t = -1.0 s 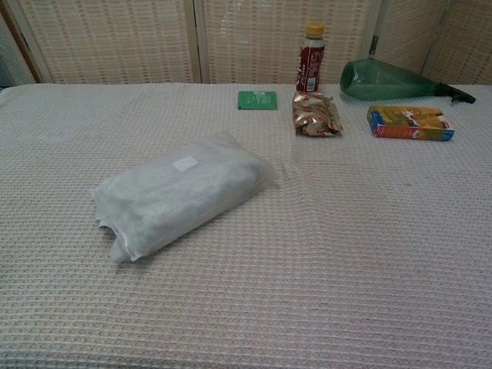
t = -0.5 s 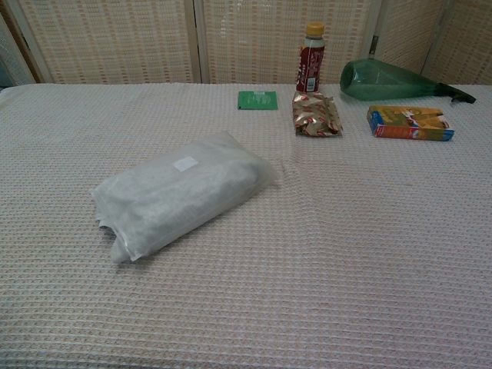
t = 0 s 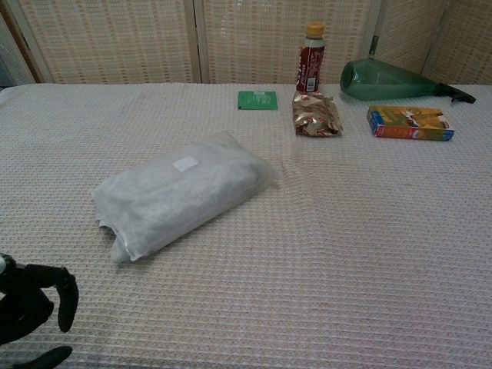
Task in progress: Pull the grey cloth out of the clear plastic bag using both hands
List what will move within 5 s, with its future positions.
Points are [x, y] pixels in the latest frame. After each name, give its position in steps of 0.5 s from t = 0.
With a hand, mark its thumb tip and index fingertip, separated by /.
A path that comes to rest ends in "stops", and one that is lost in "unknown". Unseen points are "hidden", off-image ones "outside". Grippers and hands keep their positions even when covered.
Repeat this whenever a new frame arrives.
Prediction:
left robot hand: [70, 350]/[65, 330] [106, 301]/[119, 265] [112, 271]/[119, 252] [117, 270]/[121, 256] [121, 267]/[123, 255] [128, 269]/[128, 255] [129, 260]/[129, 251] [129, 261]/[129, 254] [127, 266]/[128, 258] [132, 263]/[133, 255] [133, 254]/[135, 246]
right robot hand: outside outside outside outside outside outside outside outside outside [382, 205]/[366, 169] [299, 178]/[301, 159]

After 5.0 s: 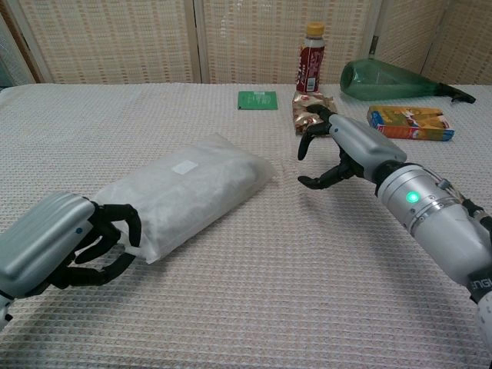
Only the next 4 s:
grey cloth: [178, 198] [178, 198] [178, 197] [178, 194] [180, 189] [162, 199] [158, 213] stops
clear plastic bag: [180, 196] [180, 195] [180, 194] [181, 192] [231, 170] [315, 150] [374, 154] [371, 175] [371, 175]
left robot hand: [133, 254]/[135, 246] [131, 248]/[134, 241] [131, 244]/[135, 237] [127, 240]/[130, 232] [89, 216]/[90, 209] [44, 197]/[47, 183] [45, 211]/[56, 162] [0, 192]/[5, 126] outside
right robot hand: [299, 178]/[301, 159] [280, 178]/[282, 162] [266, 175]/[271, 162] [265, 169]/[271, 162] [316, 144]/[322, 138] [401, 115]/[403, 106] [474, 122]/[453, 101] outside outside

